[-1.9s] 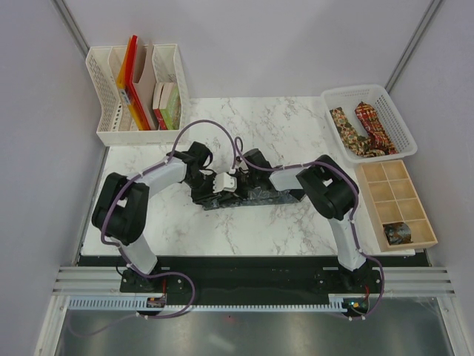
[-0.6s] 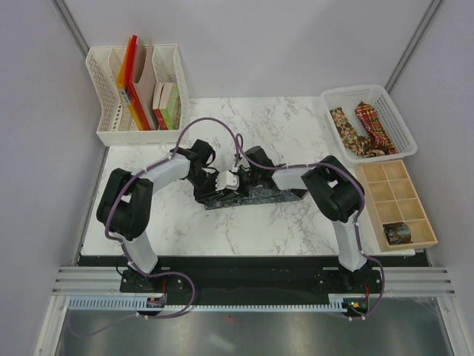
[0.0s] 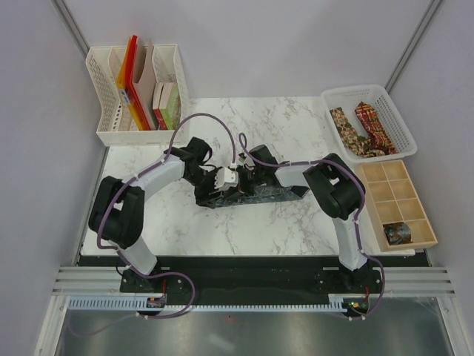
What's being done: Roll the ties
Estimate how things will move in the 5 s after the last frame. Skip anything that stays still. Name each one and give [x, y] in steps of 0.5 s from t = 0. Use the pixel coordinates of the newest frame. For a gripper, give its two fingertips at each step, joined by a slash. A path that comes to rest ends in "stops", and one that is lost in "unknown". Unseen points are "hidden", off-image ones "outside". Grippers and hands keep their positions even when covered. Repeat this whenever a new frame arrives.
blue-grey patterned tie: [260, 196] [261, 194] [261, 197] [263, 211] [260, 214] [260, 214] [259, 213] [259, 213] [260, 212] stops
robot's left gripper: [215, 192]/[215, 207] [213, 186]/[212, 208] [221, 185]/[220, 206] [216, 202]/[215, 214] [215, 205]/[213, 215] [214, 203]/[212, 216] [214, 195]/[212, 214] [217, 202]/[215, 214] [223, 203]/[222, 213] stops
robot's right gripper: [226, 199]/[226, 199] [229, 198]/[229, 198] [229, 198]/[229, 198] [223, 211]/[223, 211] [222, 210]/[222, 210] [224, 209]/[224, 209] [224, 209]/[224, 209] [223, 209]/[223, 209] [222, 208]/[223, 208] [229, 198]/[234, 202] [228, 196]/[233, 200]

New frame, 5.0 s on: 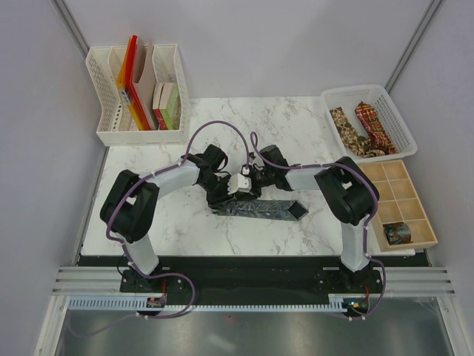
blue-grey patterned tie: [262, 210] [261, 209] [261, 207] [261, 205] [260, 205] [260, 205] [255, 205] stops
robot's left gripper: [225, 203]/[225, 211] [225, 203]/[225, 212] [221, 201]/[223, 218] [216, 194]/[218, 216] [212, 184]/[214, 206] [221, 191]/[220, 214] [219, 201]/[218, 213] [221, 203]/[221, 213] stops
robot's right gripper: [228, 196]/[233, 200] [224, 204]/[227, 206] [225, 205]/[225, 205] [231, 206]/[231, 206] [234, 207]/[234, 207] [233, 207]/[233, 207] [226, 208]/[226, 208] [226, 208]/[226, 208] [229, 202]/[235, 207] stops

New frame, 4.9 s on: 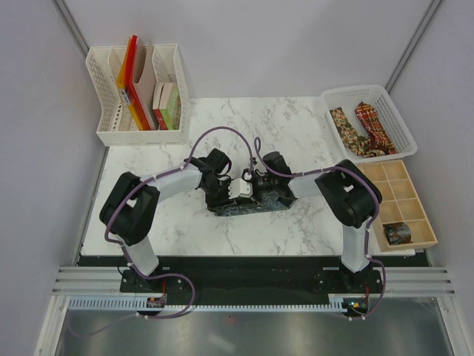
blue-grey patterned tie: [256, 204] [256, 204] [255, 202] [255, 201] [247, 201] stops
robot's left gripper: [222, 204]/[222, 213] [222, 204]/[223, 213] [224, 201]/[224, 217] [225, 188]/[227, 211] [208, 185]/[212, 207] [215, 192]/[212, 212] [219, 196]/[218, 206] [222, 194]/[222, 203] stops
robot's right gripper: [227, 200]/[232, 205] [229, 204]/[229, 204] [236, 205]/[236, 205] [239, 206]/[239, 206] [231, 207]/[231, 207] [223, 204]/[223, 204] [222, 205]/[222, 205] [225, 201]/[226, 202] [230, 194]/[236, 199] [228, 196]/[232, 199] [230, 197]/[230, 197]

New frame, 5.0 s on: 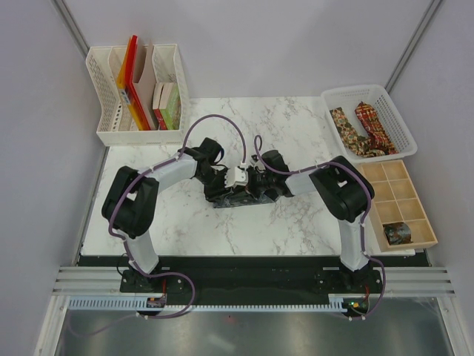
blue-grey patterned tie: [246, 198] [243, 197] [239, 195] [238, 195] [241, 198] [242, 206] [242, 208] [242, 205] stops
robot's left gripper: [223, 194]/[223, 204] [225, 190]/[225, 207] [224, 196]/[224, 202] [223, 197]/[224, 203] [222, 201]/[221, 207] stops
robot's right gripper: [230, 197]/[230, 197] [237, 196]/[237, 196] [236, 196]/[236, 196] [239, 209]/[239, 209] [234, 181]/[234, 181] [244, 200]/[244, 200] [242, 198]/[243, 199] [226, 201]/[232, 205] [239, 186]/[244, 190] [226, 198]/[231, 203] [224, 204]/[225, 205]

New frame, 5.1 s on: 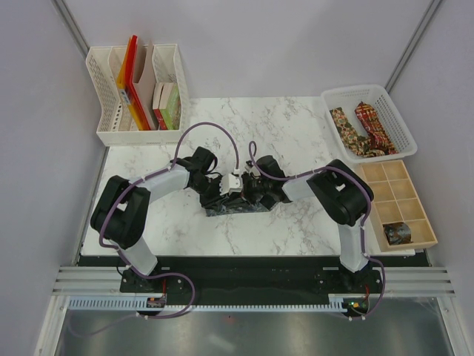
robot's left gripper: [220, 203]/[220, 209] [218, 196]/[219, 211] [215, 190]/[215, 210] [222, 193]/[220, 212] [221, 203]/[220, 212] [220, 206]/[219, 215] [221, 204]/[219, 214] [216, 198]/[215, 214] [221, 201]/[220, 212] [227, 198]/[228, 210] [228, 200]/[228, 208]
robot's right gripper: [225, 204]/[225, 204] [230, 205]/[230, 205] [231, 204]/[231, 204] [231, 204]/[231, 204] [230, 207]/[230, 207] [229, 209]/[229, 209] [231, 206]/[231, 206] [232, 206]/[232, 206] [231, 206]/[231, 206] [229, 205]/[229, 205] [237, 194]/[240, 197]

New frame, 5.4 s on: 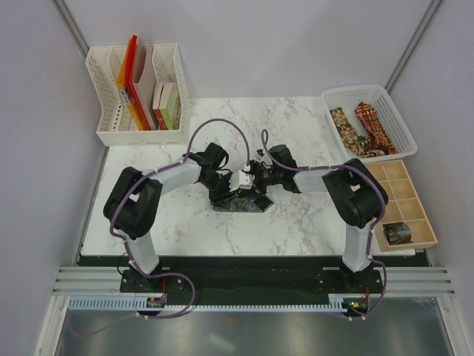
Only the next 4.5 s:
robot's left gripper: [228, 200]/[228, 208] [228, 200]/[228, 208] [228, 198]/[228, 212] [225, 191]/[225, 210] [228, 192]/[228, 209] [226, 199]/[226, 210] stops
robot's right gripper: [232, 190]/[238, 196] [229, 199]/[232, 201] [237, 202]/[237, 202] [241, 202]/[241, 202] [240, 203]/[240, 203] [235, 205]/[235, 205] [234, 205]/[234, 205] [236, 202]/[239, 204] stops

